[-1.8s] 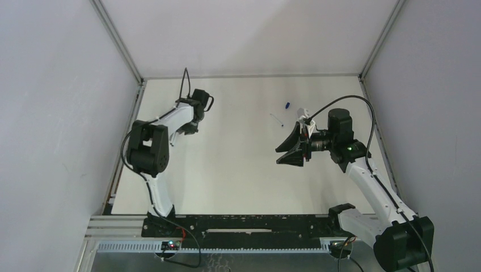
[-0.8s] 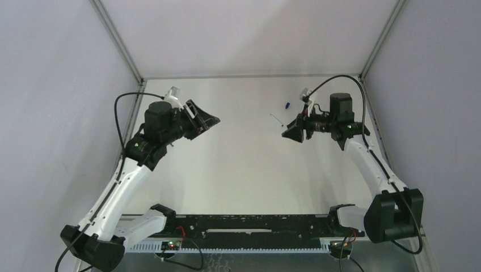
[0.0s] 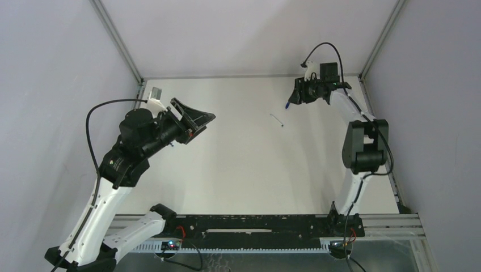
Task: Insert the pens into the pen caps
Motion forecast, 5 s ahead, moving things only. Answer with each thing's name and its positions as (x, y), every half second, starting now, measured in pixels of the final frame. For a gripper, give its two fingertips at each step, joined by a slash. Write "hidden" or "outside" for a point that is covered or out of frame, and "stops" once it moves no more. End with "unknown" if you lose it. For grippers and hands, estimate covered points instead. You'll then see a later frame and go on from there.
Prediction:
robot's left gripper: (206, 125)/(214, 115) (211, 123)/(218, 113) (215, 125)/(222, 116) (211, 124)/(222, 120) (200, 140)/(218, 143) (198, 144)/(214, 147) (195, 145)/(212, 147) (194, 146)/(210, 148) (193, 147)/(210, 148) (196, 149)/(211, 150) (203, 154)/(215, 156)
robot's right gripper: (288, 101)/(297, 99) (287, 100)/(295, 100) (287, 99)/(295, 99) (286, 99)/(294, 99) (287, 99)/(293, 100) (285, 101)/(292, 101) (284, 103)/(289, 103) (286, 105)/(290, 105) (288, 108)/(290, 107) (290, 118)/(292, 117) (273, 149)/(274, 148)

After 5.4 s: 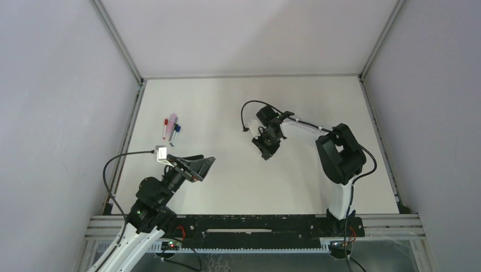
white pen: hidden hidden (277, 120) (277, 120) (277, 120) (277, 119) (280, 126) (276, 136) (269, 148) stops
robot's left gripper: (203, 155)/(214, 157) (204, 154)/(213, 156) (203, 151)/(215, 154) (202, 149)/(215, 153) (202, 149)/(215, 153) (203, 151)/(215, 154) (217, 158)/(224, 160) (231, 159)/(235, 166) (247, 144)/(253, 150) (261, 145)/(263, 147) (262, 143)/(262, 143)
robot's right gripper: (266, 159)/(267, 157) (266, 159)/(271, 152) (273, 121)/(284, 106) (280, 121)/(288, 116) (278, 120)/(284, 116) (278, 121)/(279, 120) (281, 126)/(281, 126) (280, 133)/(280, 133) (271, 151)/(271, 151) (267, 155)/(267, 155) (267, 160)/(265, 152)

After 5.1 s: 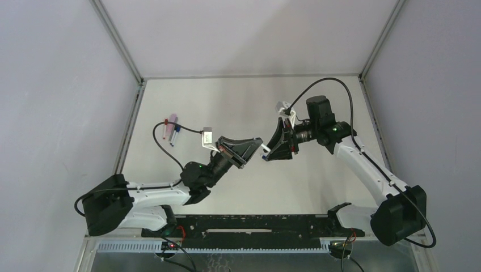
white pen: (267, 150) (267, 148) (267, 147) (267, 147) (267, 146) (271, 141) (277, 136) (280, 134) (286, 129) stops
robot's left gripper: (260, 140)/(260, 140) (260, 137)/(260, 137) (259, 137)/(259, 137) (260, 137)/(260, 137) (259, 136)/(260, 138) (232, 143)/(238, 147) (232, 154)/(242, 152) (255, 149)/(259, 147) (257, 157)/(264, 152) (257, 158)/(265, 153) (261, 158)/(269, 153)
robot's right gripper: (266, 159)/(264, 151) (262, 155)/(261, 151) (261, 155)/(261, 152) (261, 155)/(261, 152) (261, 154)/(261, 154) (272, 148)/(272, 148) (278, 144)/(278, 144) (280, 141)/(280, 141) (286, 137)/(287, 136) stops

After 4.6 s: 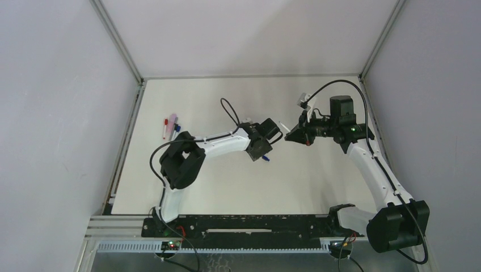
blue pen cap: (265, 157) (264, 158) (261, 161) (259, 164) (241, 178) (235, 182) (236, 182) (237, 172) (240, 141) (242, 110) (254, 82)
white pen: (286, 129) (286, 129) (287, 129) (287, 129) (286, 128) (286, 128) (286, 128) (286, 128) (286, 126) (286, 124) (283, 117)
robot's left gripper: (258, 157)/(266, 152) (261, 158)/(268, 154) (263, 158)/(266, 156) (259, 162)/(261, 161) (235, 180)/(237, 180) (234, 179)/(240, 179) (234, 179)/(238, 179) (236, 179)/(238, 179) (242, 154)/(243, 154) (235, 112)/(237, 113) (257, 77)/(258, 78)
robot's right gripper: (287, 136)/(287, 136) (287, 136)/(287, 136) (287, 136)/(287, 136) (287, 136)/(287, 136) (286, 137)/(286, 137) (286, 137)/(286, 136) (286, 137)/(286, 136) (285, 137)/(286, 137) (286, 137)/(287, 137) (282, 130)/(282, 130) (279, 125)/(279, 125)

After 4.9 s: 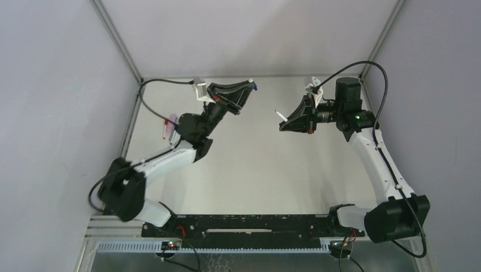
blue pen cap: (253, 85) (254, 74) (247, 67) (253, 73) (257, 77) (259, 78) stops
white pen: (284, 119) (280, 108) (278, 90) (276, 94) stops
robot's left gripper: (251, 82)/(252, 83) (250, 71)/(250, 71) (242, 65)/(242, 65) (253, 73)/(253, 74) (253, 74)/(253, 75) (256, 75)/(256, 76) stops
robot's right gripper: (281, 127)/(281, 126) (275, 118)/(275, 118) (274, 103)/(274, 102) stops

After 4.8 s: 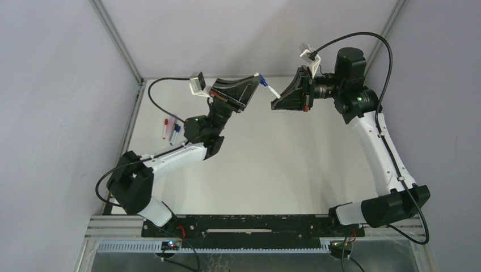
blue pen cap: (262, 80) (262, 80) (262, 80) (263, 80) (264, 80) (267, 80) (271, 80) (279, 90) (284, 104) (285, 115) (283, 122)
white pen: (275, 93) (276, 95) (276, 95) (276, 95) (276, 94) (278, 93) (280, 92) (287, 102) (290, 116) (291, 126) (288, 132)
robot's left gripper: (258, 77)/(258, 78) (258, 76)/(257, 77) (258, 77)/(258, 77) (259, 77)/(259, 78) (260, 78)/(259, 78) (262, 78)/(262, 79) (267, 78)/(267, 79) (279, 88)/(280, 89) (282, 102)/(283, 103) (284, 114)/(285, 115) (285, 123)/(286, 123)
robot's right gripper: (272, 106)/(272, 105) (273, 107)/(273, 107) (273, 108)/(273, 107) (273, 107)/(273, 107) (273, 106)/(273, 106) (274, 106)/(274, 105) (276, 104)/(276, 104) (282, 113)/(282, 113) (284, 125)/(284, 125) (283, 135)/(283, 135) (283, 142)/(283, 142)

